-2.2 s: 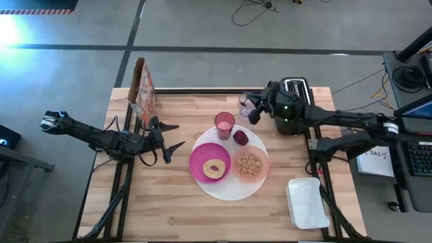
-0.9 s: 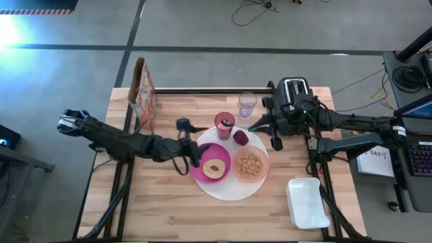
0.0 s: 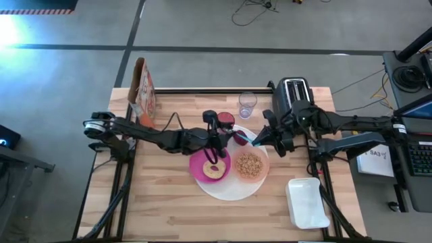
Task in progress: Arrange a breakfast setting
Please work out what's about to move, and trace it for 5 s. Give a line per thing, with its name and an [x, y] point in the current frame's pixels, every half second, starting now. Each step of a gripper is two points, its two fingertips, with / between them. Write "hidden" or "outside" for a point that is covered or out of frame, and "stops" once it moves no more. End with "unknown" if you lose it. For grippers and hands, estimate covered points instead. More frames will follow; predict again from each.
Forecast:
robot's left gripper: [233, 123]/[235, 131] [235, 126]/[235, 126] [235, 125]/[235, 125] [234, 123]/[234, 123] [232, 120]/[232, 120] [232, 119]/[232, 119] [233, 130]/[233, 130] [234, 127]/[234, 127] stops
robot's right gripper: [256, 142]/[256, 142] [256, 140]/[256, 140] [256, 140]/[256, 140] [258, 139]/[256, 133] [263, 138]/[260, 131] [260, 132]/[260, 128] [266, 125]/[267, 122] [252, 129]/[256, 127] [244, 131]/[248, 129] [238, 135]/[242, 132] [237, 135]/[239, 134]

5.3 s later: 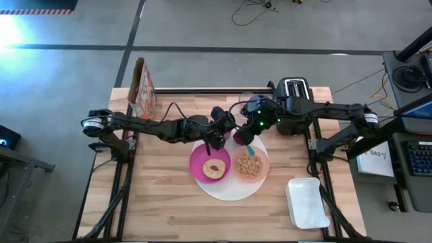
spoon with teal handle: [240, 136] [242, 132] [245, 128] [253, 124] [264, 125] [272, 132] [276, 141] [277, 148] [276, 153] [272, 158] [270, 160]
robot's left gripper: [236, 125]/[236, 125] [236, 122]/[236, 124] [236, 118]/[235, 125] [233, 117]/[232, 124] [230, 116]/[229, 124] [214, 108]/[214, 116] [196, 123]/[197, 133] [191, 148]/[190, 159] stops
robot's right gripper: [237, 135]/[237, 135] [237, 135]/[237, 135] [239, 130]/[239, 130] [251, 122]/[251, 122] [264, 123]/[264, 123] [271, 132]/[271, 132] [274, 142]/[274, 142] [276, 150]/[276, 150] [274, 155]/[274, 155] [270, 160]/[270, 160] [267, 163]/[267, 163]

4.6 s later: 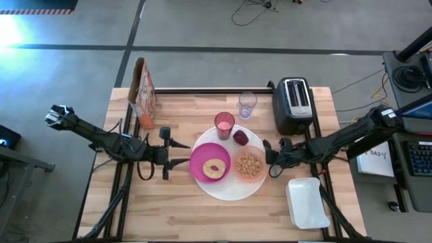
robot's left gripper: [190, 148]/[190, 158] [190, 148]/[190, 158] [190, 147]/[190, 157] [190, 147]/[190, 157] [190, 143]/[191, 154] [191, 139]/[193, 150] [192, 137]/[194, 148] [192, 136]/[194, 147] [192, 136]/[194, 146] [192, 138]/[193, 149] [191, 140]/[193, 150]
robot's right gripper: [268, 161]/[268, 161] [267, 164]/[267, 164] [267, 165]/[268, 165] [269, 168]/[271, 167] [271, 160]/[272, 159] [277, 148]/[277, 146] [281, 140]/[281, 138] [277, 141]/[277, 139] stops

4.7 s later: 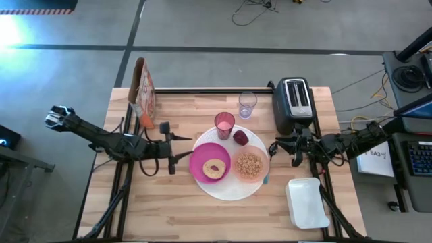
robot's left gripper: [192, 139]/[194, 150] [188, 139]/[189, 149] [171, 138]/[172, 147] [168, 137]/[169, 147] [164, 136]/[165, 145] [166, 137]/[167, 146] [167, 137]/[167, 147] [168, 139]/[168, 149] stops

